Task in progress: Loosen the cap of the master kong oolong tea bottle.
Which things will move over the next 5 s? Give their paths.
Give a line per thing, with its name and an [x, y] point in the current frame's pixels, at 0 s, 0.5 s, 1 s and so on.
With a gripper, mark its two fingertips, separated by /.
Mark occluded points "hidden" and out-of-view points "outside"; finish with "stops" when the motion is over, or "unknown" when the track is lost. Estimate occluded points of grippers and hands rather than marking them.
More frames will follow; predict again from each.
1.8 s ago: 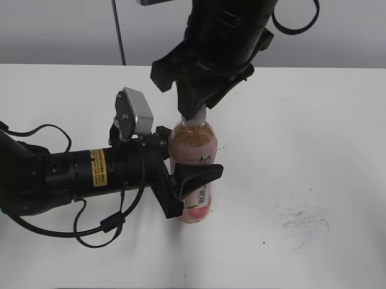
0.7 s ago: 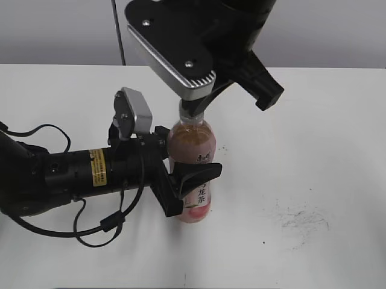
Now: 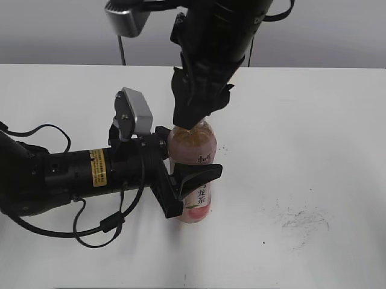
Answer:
robot's right gripper: [184, 122]/[188, 95] [186, 128]/[195, 107] [191, 125]/[194, 109] [197, 128]/[181, 114] [197, 134]/[175, 107] [170, 120]/[182, 90] [180, 105]/[206, 89] [182, 107]/[204, 96] [186, 109]/[209, 97] [184, 110]/[200, 101] [185, 109]/[201, 100]

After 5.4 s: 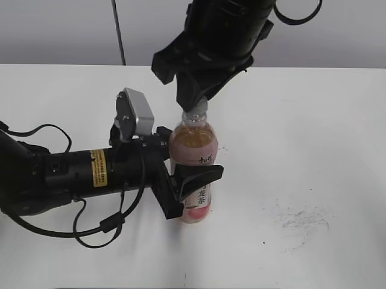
white bottle cap: [195, 104] [217, 85] [266, 106] [342, 175] [324, 202] [311, 208] stops
robot's left gripper: [210, 148]/[221, 169] [210, 148]/[221, 168] [210, 148]/[220, 168] [210, 148]/[220, 168] [210, 148]/[220, 168] [210, 148]/[220, 168] [207, 147]/[221, 173] [201, 132]/[216, 159] [192, 82]/[211, 109] [154, 50]/[180, 75] [57, 54]/[93, 74]
robot's right gripper: [187, 106]/[202, 97] [194, 92]/[209, 82] [248, 98]/[264, 87] [342, 186]/[358, 178] [309, 200]/[324, 196] [298, 209]/[324, 202] [298, 172]/[327, 167] [310, 155]/[341, 150] [317, 162]/[349, 156] [335, 156]/[368, 149] [367, 146]/outside

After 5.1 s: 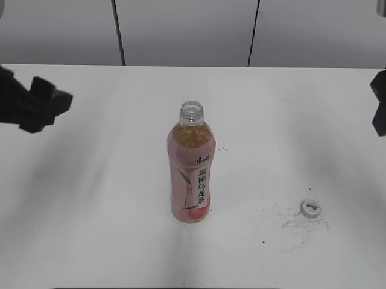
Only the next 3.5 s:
robot's left gripper: [25, 74]/[65, 91] outside outside stops
robot's right gripper: [381, 137]/outside outside outside stops

